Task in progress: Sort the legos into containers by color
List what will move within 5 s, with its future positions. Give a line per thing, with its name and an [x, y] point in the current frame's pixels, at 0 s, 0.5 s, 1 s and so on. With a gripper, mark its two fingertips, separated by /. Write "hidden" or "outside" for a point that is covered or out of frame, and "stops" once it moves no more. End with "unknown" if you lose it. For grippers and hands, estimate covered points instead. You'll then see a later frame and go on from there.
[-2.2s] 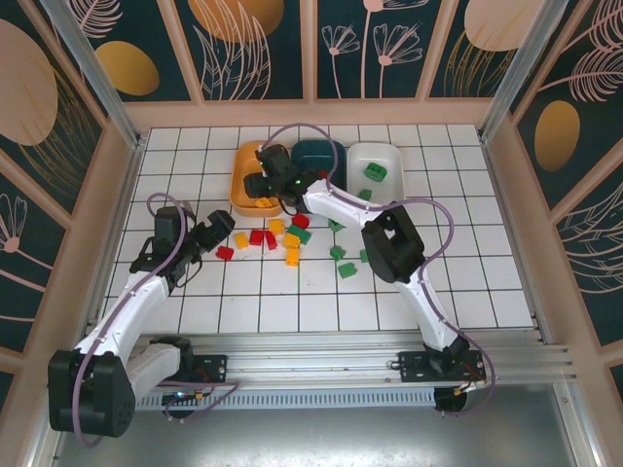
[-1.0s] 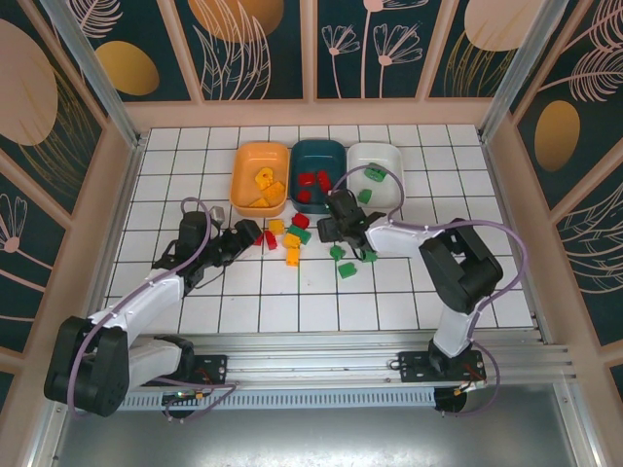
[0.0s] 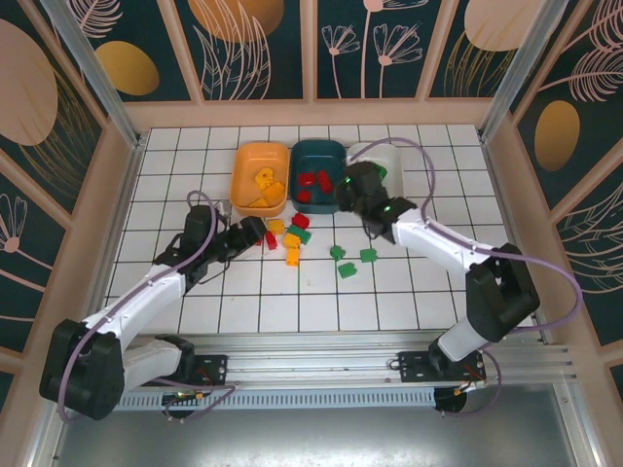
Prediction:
yellow rectangular lego brick: [292, 256] [292, 256] [292, 256] [292, 256] hidden hidden hidden [244, 191] stops
robot's left gripper: [249, 238]/[264, 227] [245, 229]/[268, 213] [199, 243]/[221, 220] [197, 259]/[218, 233] [192, 255]/[213, 230] [201, 256]/[221, 233] [208, 254]/[228, 235] [215, 257]/[234, 240] [244, 247]/[262, 234] [267, 242]/[285, 230] [268, 236]/[287, 223]
robot's right gripper: [343, 189]/[351, 188] [372, 180]/[390, 182] [318, 204]/[339, 205] [285, 248]/[307, 248] [288, 254]/[299, 253] [280, 235]/[291, 233] [268, 183]/[278, 182] [268, 181]/[288, 178] [324, 237]/[347, 232] [330, 253]/[349, 248] [332, 252]/[342, 250]

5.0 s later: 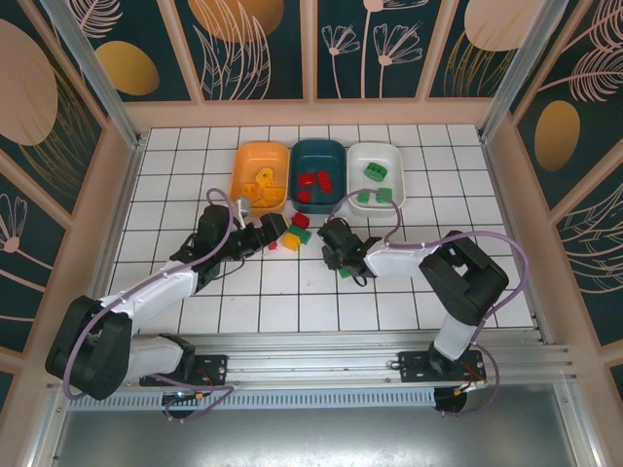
narrow red lego brick: [271, 239] hidden hidden hidden [271, 239] hidden hidden hidden hidden hidden [329, 197]
robot's left gripper: [268, 236]/[287, 223] [271, 231]/[291, 217] [298, 236]/[325, 228] [268, 233]/[298, 224] [213, 248]/[234, 231] [222, 253]/[242, 237] [223, 249]/[242, 232] [222, 249]/[242, 233] [222, 246]/[242, 233] [238, 240]/[261, 234] [246, 238]/[269, 236]
robot's right gripper: [332, 252]/[342, 250] [335, 224]/[344, 223] [371, 184]/[388, 187] [333, 193]/[351, 192] [268, 244]/[282, 240] [262, 239]/[275, 236] [265, 235]/[276, 232] [269, 235]/[275, 233] [280, 200]/[286, 199] [326, 178]/[334, 179] [322, 174]/[342, 175]

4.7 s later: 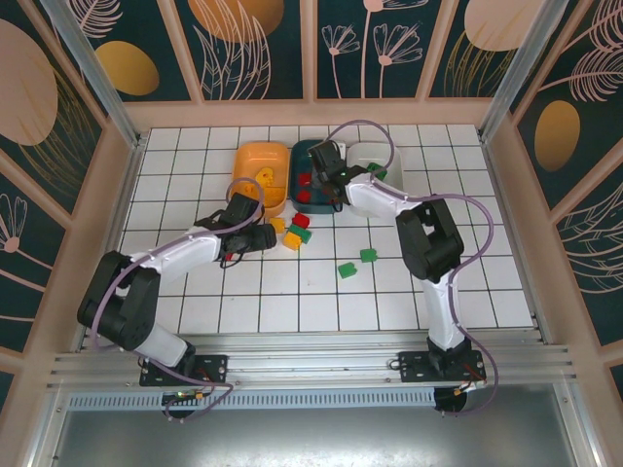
robot's left gripper: [245, 241]/[268, 237] [248, 238]/[270, 237] [251, 234]/[272, 234] [260, 236]/[281, 237] [255, 238]/[275, 240] [261, 242]/[270, 242] [265, 217]/[273, 217] [308, 185]/[314, 186] [303, 175]/[328, 177] [247, 215]/[279, 208] [231, 226]/[262, 216]
robot's right gripper: [320, 173]/[337, 175] [329, 178]/[349, 180] [349, 199]/[369, 202] [355, 201]/[375, 205] [355, 204]/[375, 208] [357, 204]/[377, 207] [359, 207]/[379, 211] [375, 221]/[395, 225] [379, 228]/[401, 232] [340, 274]/[365, 269] [338, 275]/[356, 270]

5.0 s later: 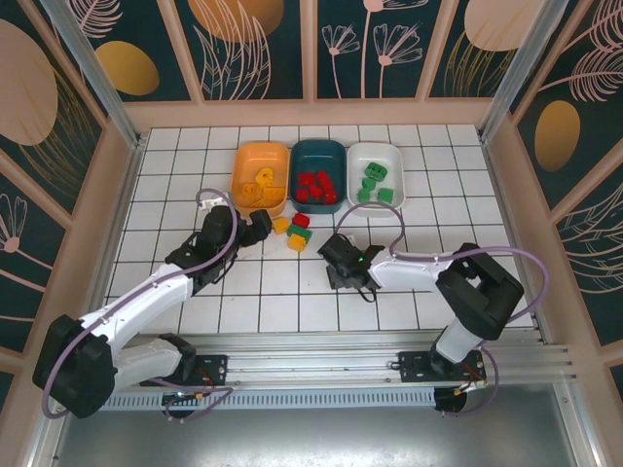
robot's left gripper: [231, 226]/[262, 216] [232, 224]/[263, 214] [243, 231]/[270, 219] [238, 235]/[265, 224] [211, 237]/[238, 219] stops
robot's right gripper: [338, 275]/[357, 270] [333, 260]/[345, 257] [364, 173]/[375, 176] [364, 169]/[385, 174] [289, 231]/[308, 225] [285, 242]/[303, 234] [277, 249]/[294, 240] [272, 250]/[292, 241] [274, 249]/[294, 238] [279, 247]/[296, 237] [277, 236]/[286, 231]

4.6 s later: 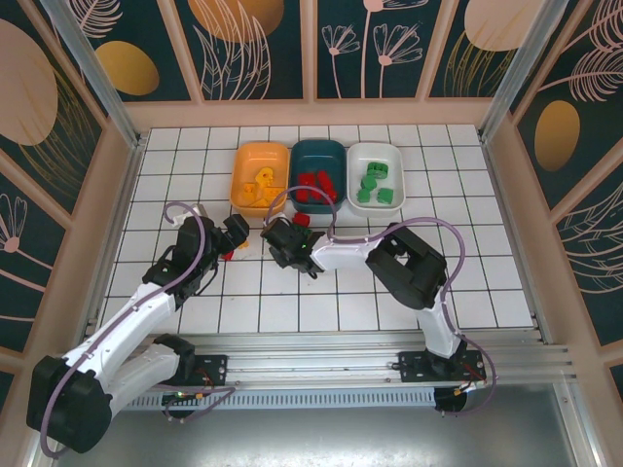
small yellow lego brick: [240, 240] [240, 240] [240, 240] [240, 240] [240, 240] hidden hidden hidden [246, 198] stops
robot's left gripper: [213, 239]/[239, 222] [208, 242]/[235, 224] [218, 243]/[243, 231] [227, 238]/[249, 231] [232, 235]/[251, 230] [239, 240]/[250, 238] [250, 198]/[258, 196] [252, 186]/[262, 184] [228, 181]/[258, 172] [191, 230]/[222, 215] [195, 230]/[225, 214]
robot's right gripper: [281, 248]/[294, 240] [273, 221]/[282, 217] [260, 175]/[275, 171] [279, 185]/[299, 180] [322, 216]/[343, 215] [329, 215]/[350, 215] [328, 216]/[349, 216] [308, 233]/[330, 229] [284, 230]/[307, 221] [269, 223]/[292, 213] [274, 224]/[291, 217]

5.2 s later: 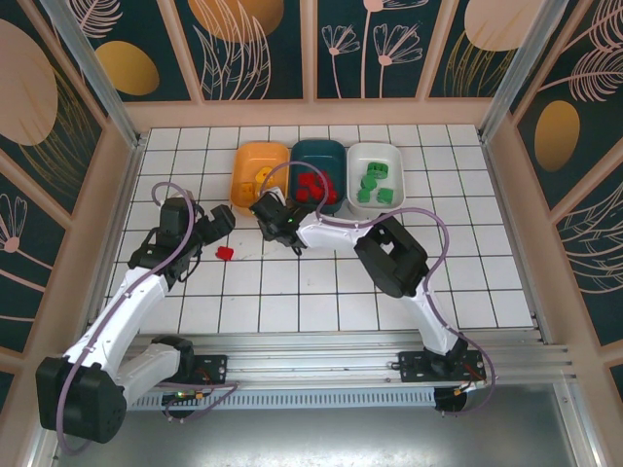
small red lego brick: [225, 253] [225, 253] [225, 253] [225, 253] [225, 253] [225, 253] [225, 253] [223, 255] hidden hidden [313, 185]
robot's left gripper: [195, 230]/[225, 214] [195, 230]/[225, 214] [194, 243]/[222, 223] [218, 246]/[238, 225] [222, 261]/[237, 237] [222, 259]/[235, 242] [221, 267]/[233, 252] [221, 266]/[228, 258] [216, 256]/[222, 249] [276, 193]/[283, 188] [301, 176]/[319, 168]
robot's right gripper: [271, 224]/[288, 217] [270, 228]/[282, 223] [259, 199]/[272, 194] [251, 183]/[267, 179] [271, 188]/[292, 184] [314, 216]/[337, 214] [338, 224]/[361, 225] [339, 229]/[363, 230] [340, 231]/[364, 231] [351, 231]/[375, 232] [360, 235]/[386, 238]

